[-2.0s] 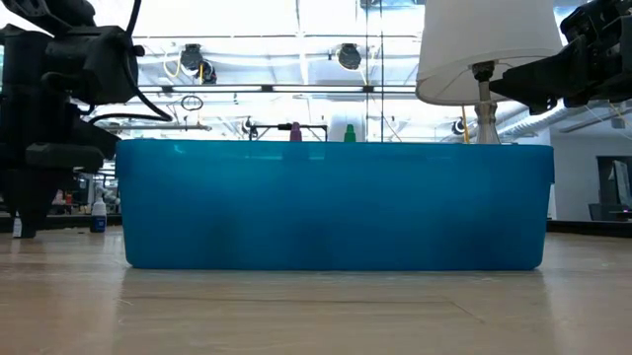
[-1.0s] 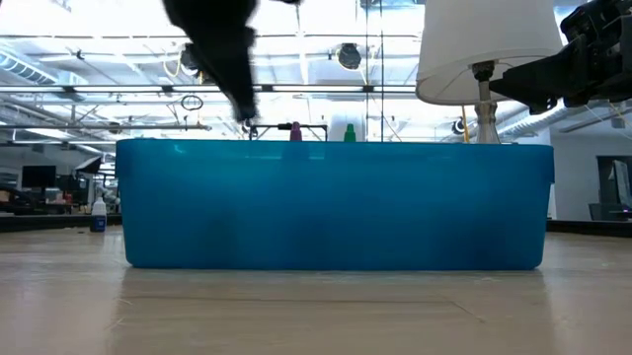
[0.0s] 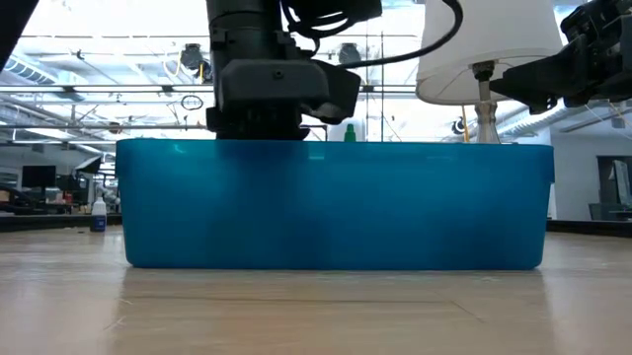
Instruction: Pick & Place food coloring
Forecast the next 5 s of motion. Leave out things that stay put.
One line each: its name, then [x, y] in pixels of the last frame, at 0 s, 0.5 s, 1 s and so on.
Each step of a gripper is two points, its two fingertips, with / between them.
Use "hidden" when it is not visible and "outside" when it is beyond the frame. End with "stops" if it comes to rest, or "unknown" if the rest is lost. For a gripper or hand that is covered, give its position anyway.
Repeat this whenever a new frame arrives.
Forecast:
robot's left gripper: [263, 228]/[268, 232] [276, 157]/[284, 150] [208, 94]/[215, 94] [167, 178]/[182, 177] [159, 205]/[177, 204] [154, 218]/[172, 216] [157, 226]/[176, 224] [153, 232]/[171, 231] [157, 223]/[175, 223] [151, 223]/[169, 224] [157, 223]/[163, 223]

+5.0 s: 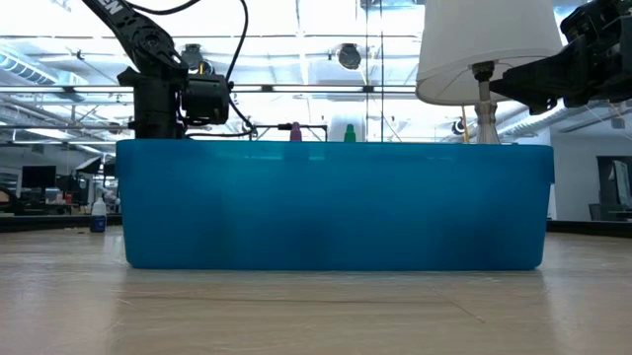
robot's left gripper: [157, 223]/[163, 223] [161, 197]/[165, 196] [209, 93]/[211, 87] [229, 192]/[231, 191] [214, 218]/[215, 219] [218, 194]/[219, 193] [169, 92]/[174, 91] [118, 162]/[128, 162] [109, 188]/[122, 188] [107, 189]/[124, 189] [98, 198]/[123, 199]

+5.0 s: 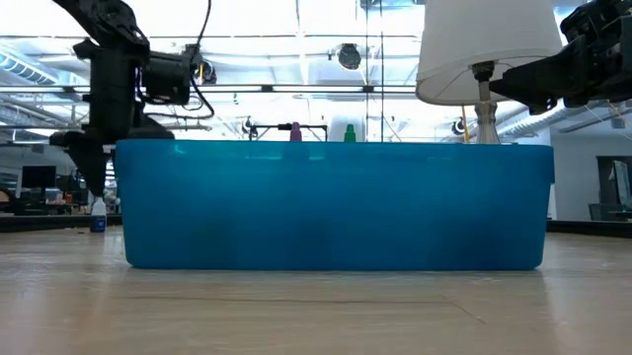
small blue food coloring bottle: [99, 215] [98, 215] [97, 215] [96, 215] [96, 215] [96, 215] [95, 215] [94, 215] [94, 215] [94, 215] [168, 118]
robot's left gripper: [98, 198]/[123, 199] [85, 215]/[110, 221] [82, 217]/[103, 223] [87, 232]/[102, 236] [90, 232]/[105, 235] [82, 231]/[97, 234] [81, 230]/[96, 234] [86, 225]/[101, 228] [84, 225]/[99, 228] [89, 225]/[96, 226] [155, 173]/[159, 171]

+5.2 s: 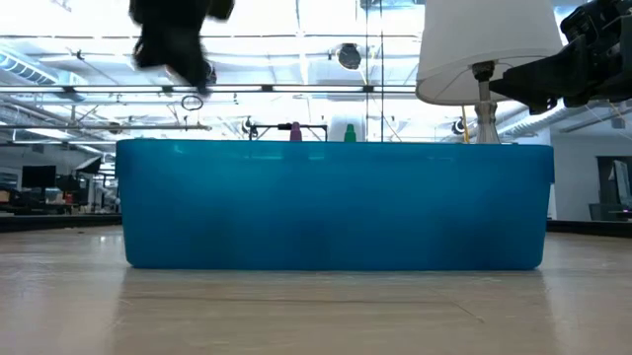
small blue food coloring bottle: [197, 79] [278, 39] hidden hidden hidden hidden hidden hidden hidden hidden hidden
robot's left gripper: [205, 96]/[208, 90] [327, 83]/[329, 76] [335, 182]/[338, 182] [334, 213]/[338, 215] [332, 213]/[336, 215] [338, 189]/[342, 190] [352, 134]/[356, 133] [352, 178]/[356, 178] [341, 213]/[346, 214] [338, 223]/[346, 225] [346, 210]/[362, 209]

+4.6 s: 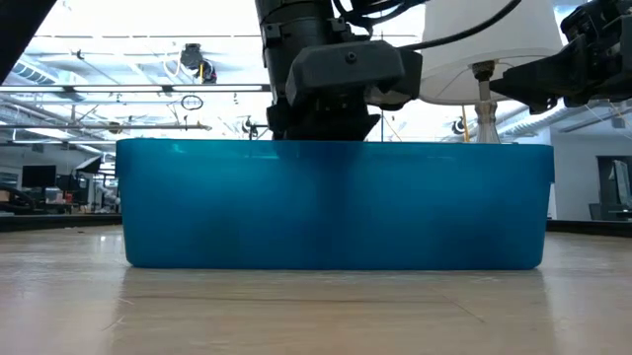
robot's left gripper: [336, 223]/[347, 226] [355, 195]/[373, 190] [357, 100]/[371, 79] outside [221, 59]/[226, 47] [172, 65]/[157, 41] [154, 94]/[140, 76] [154, 92]/[138, 75] stops
robot's right gripper: [498, 78]/[489, 86] [498, 78]/[489, 86] [498, 79]/[489, 87] [497, 82]/[488, 89] [497, 82]/[488, 89] [497, 82]/[488, 89] [497, 80]/[488, 88] [504, 20]/[493, 40] [493, 19]/[488, 37] [337, 56]/[347, 61] [309, 127]/[324, 131]

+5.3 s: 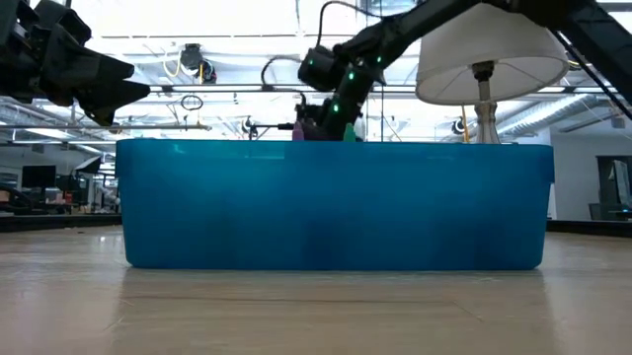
large black food coloring bottle: hidden hidden hidden hidden hidden hidden [372, 0] [380, 16] [374, 99] [386, 138] [395, 151]
robot's right gripper: [307, 165]/[322, 165] [309, 176]/[323, 177] [308, 181]/[323, 183] [307, 186]/[322, 188] [312, 188]/[319, 188] [304, 117]/[310, 120] outside outside/[388, 1] [377, 66]/[371, 74] [392, 115]/[385, 120] [401, 133]/[395, 137]

